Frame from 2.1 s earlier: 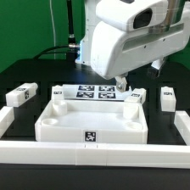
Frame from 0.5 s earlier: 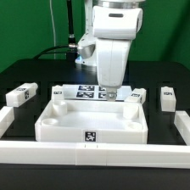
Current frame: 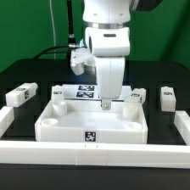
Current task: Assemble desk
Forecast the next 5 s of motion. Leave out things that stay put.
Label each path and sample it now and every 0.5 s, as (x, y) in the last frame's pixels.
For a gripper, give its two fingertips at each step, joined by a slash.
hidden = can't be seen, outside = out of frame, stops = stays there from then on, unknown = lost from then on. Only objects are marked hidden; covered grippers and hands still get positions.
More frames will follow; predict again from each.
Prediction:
white square tabletop: (91, 122) (91, 122) (91, 122) (91, 122) (96, 124) (99, 125) (112, 127) (123, 128) (130, 128) stops
gripper: (106, 108)/(102, 94) (104, 112)/(101, 97) (104, 117)/(102, 103) (106, 113)/(105, 108) (105, 111)/(105, 110) (106, 112)/(106, 110) (122, 118)/(121, 116) (137, 118)/(136, 117) (137, 121)/(136, 114) (140, 116)/(139, 103) (154, 99)/(159, 89)

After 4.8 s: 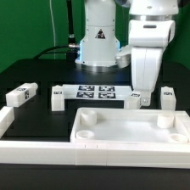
gripper: (147, 102)/(151, 91) (152, 100)/(158, 89) (149, 96)/(169, 89) (150, 95)/(177, 90) (158, 93)/(188, 93) (156, 93)/(186, 93) (155, 94)/(184, 92) (154, 94)/(182, 93) (154, 98)/(181, 97) (153, 103)/(180, 102) (158, 103)/(175, 103)

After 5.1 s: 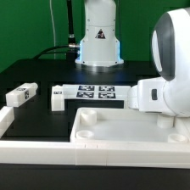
white table leg: hidden (167, 84) (165, 84) (166, 81) (173, 82) (176, 78) (178, 77) (176, 76) (179, 80) (180, 88) (181, 94)
gripper: (161, 103)/(172, 103) (161, 96)/(173, 95) (161, 85)/(174, 84) (161, 82)/(175, 80) (170, 77)/(184, 75) (171, 57)/(187, 55) (173, 56)/(188, 54) (169, 54)/(186, 52) (172, 57)/(188, 55) (176, 64)/outside (178, 67)/outside

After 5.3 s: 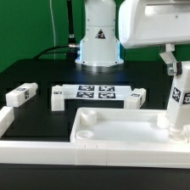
white table leg: (182, 98) (183, 102) (183, 106) (184, 108) stops
gripper: (180, 74)/outside (182, 79)/outside (181, 83)/outside (182, 85)/outside (173, 87)/outside (170, 74)/outside (170, 82)/outside (171, 83)/outside (173, 83)/outside (172, 82)/outside (169, 87)/outside

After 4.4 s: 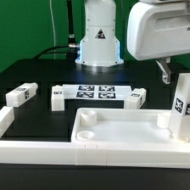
gripper: (174, 81)/outside (169, 86)/outside (178, 85)/outside (178, 85)/outside (174, 84)/outside (178, 83)/outside (175, 83)/outside (172, 83)/outside (169, 87)/outside (172, 90)/outside (180, 89)/outside

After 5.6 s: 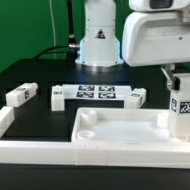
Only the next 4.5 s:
gripper: (179, 89)/outside (174, 89)/outside (175, 88)/outside (169, 85)/outside (169, 88)/outside (169, 91)/outside (171, 96)/outside (180, 94)/outside (179, 94)/outside (176, 94)/outside

